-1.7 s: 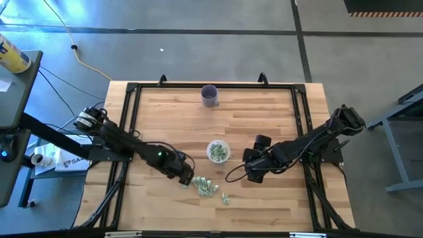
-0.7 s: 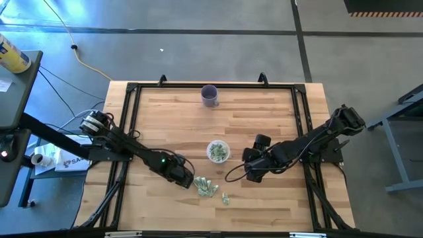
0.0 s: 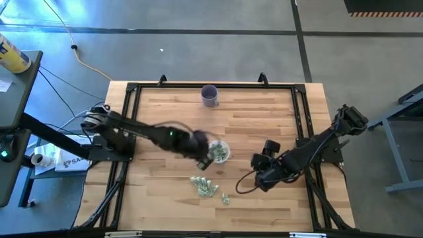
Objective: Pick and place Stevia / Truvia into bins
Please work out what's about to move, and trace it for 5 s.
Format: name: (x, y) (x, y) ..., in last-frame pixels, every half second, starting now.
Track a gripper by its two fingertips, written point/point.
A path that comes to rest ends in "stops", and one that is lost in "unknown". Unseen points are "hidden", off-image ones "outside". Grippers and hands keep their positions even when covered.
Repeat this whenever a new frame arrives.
green sweetener packet: (200, 165) (199, 164) hidden hidden (203, 163) hidden hidden (217, 151) stops
robot's left gripper: (203, 152)/(203, 153) (216, 152)/(219, 155) (197, 161)/(198, 175) (200, 155)/(201, 167) (199, 157)/(199, 163) (188, 152)/(188, 152) (215, 142)/(216, 144) (193, 169)/(193, 182) (193, 178)/(191, 188) (186, 176)/(186, 176) (209, 147)/(210, 147)
robot's right gripper: (256, 167)/(259, 155) (259, 170)/(264, 159) (262, 170)/(266, 159) (261, 172)/(266, 161) (259, 169)/(265, 158) (259, 168)/(265, 157) (259, 169)/(264, 158) (256, 178)/(258, 166) (248, 187)/(248, 174) (248, 183)/(250, 171) (244, 171)/(248, 160)

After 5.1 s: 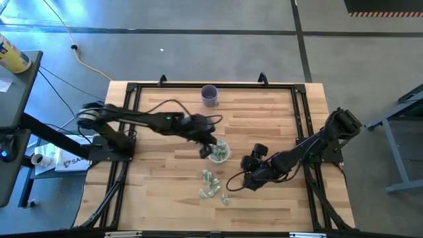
green sweetener packet: (225, 199) (225, 199) (225, 199) (225, 199) hidden hidden hidden (217, 151) (217, 151) (217, 151) hidden
robot's left gripper: (216, 142)/(216, 142) (218, 149)/(221, 155) (194, 173)/(196, 184) (176, 176)/(179, 189) (167, 176)/(168, 188) (161, 191)/(164, 202) (193, 178)/(195, 188) (206, 185)/(207, 197) (208, 193)/(204, 205) (197, 189)/(197, 190) (209, 150)/(209, 151)
robot's right gripper: (243, 170)/(247, 159) (243, 171)/(246, 159) (241, 186)/(242, 174) (223, 204)/(225, 192) (221, 203)/(226, 195) (219, 175)/(220, 174) (218, 151)/(220, 147) (239, 164)/(240, 151) (253, 177)/(254, 164) (259, 178)/(260, 166) (265, 173)/(269, 162)

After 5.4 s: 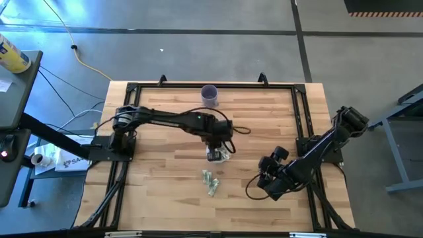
green sweetener packet: (206, 177) (206, 177) hidden hidden hidden hidden hidden hidden (219, 150) stops
robot's left gripper: (219, 145)/(219, 145) (215, 148)/(215, 152) (203, 152)/(206, 160) (200, 170)/(207, 175) (198, 170)/(205, 176) (184, 166)/(184, 166) (207, 128)/(207, 128) (214, 149)/(217, 151) (197, 164)/(204, 175) (211, 171)/(217, 177) (196, 168)/(197, 168)

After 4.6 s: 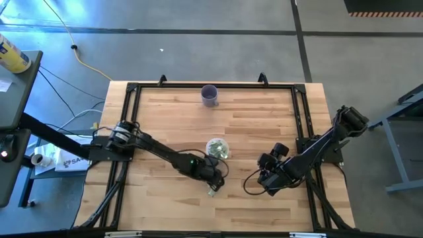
green sweetener packet: hidden hidden hidden (187, 169) hidden hidden hidden hidden (191, 155) hidden hidden
robot's left gripper: (211, 172)/(217, 177) (193, 165)/(193, 166) (218, 145)/(218, 145) (219, 151)/(223, 155) (186, 150)/(192, 158) (186, 166)/(192, 171) (184, 166)/(187, 169) (199, 145)/(199, 146) (192, 141)/(193, 143) (184, 151)/(190, 159) (187, 155)/(189, 158)
robot's right gripper: (261, 166)/(266, 155) (261, 165)/(266, 154) (260, 163)/(266, 152) (260, 163)/(266, 153) (260, 162)/(266, 151) (264, 159)/(270, 148) (264, 159)/(270, 148) (265, 156)/(270, 146) stops

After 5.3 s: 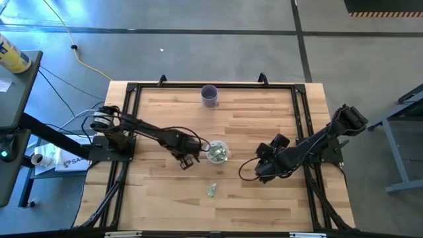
green sweetener packet: (212, 190) (212, 190) (212, 190) (212, 190) hidden hidden hidden hidden hidden (218, 153) hidden
robot's left gripper: (179, 154)/(179, 155) (202, 143)/(202, 143) (212, 150)/(215, 154) (200, 166)/(205, 173) (212, 183)/(218, 189) (196, 181)/(198, 185) (196, 154)/(196, 154) (219, 150)/(219, 151) (217, 149)/(219, 152) (212, 144)/(214, 149) (230, 163)/(231, 168)
robot's right gripper: (262, 155)/(268, 145) (261, 154)/(268, 144) (261, 157)/(268, 147) (261, 158)/(268, 148) (263, 162)/(269, 152) (264, 162)/(269, 152) (264, 160)/(270, 150) (265, 161)/(271, 150) (265, 160)/(271, 150) (259, 172)/(264, 161) (258, 144)/(262, 131)

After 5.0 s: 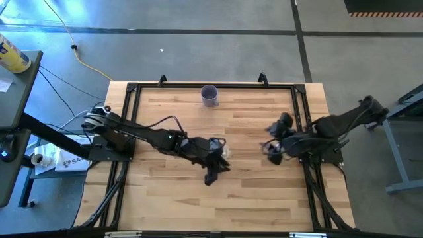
robot's left gripper: (230, 163)/(231, 168) (206, 146)/(206, 151) (178, 124)/(177, 128) (168, 120)/(168, 124) (165, 111)/(165, 113) (164, 110)/(165, 113) (163, 122)/(162, 126) (169, 136)/(168, 139) (168, 132)/(167, 135) stops
robot's right gripper: (258, 144)/(262, 131) (273, 126)/(276, 115) (274, 129)/(273, 119) (280, 129)/(278, 120) (269, 139)/(267, 130) (266, 139)/(265, 131) (268, 145)/(265, 136) stops

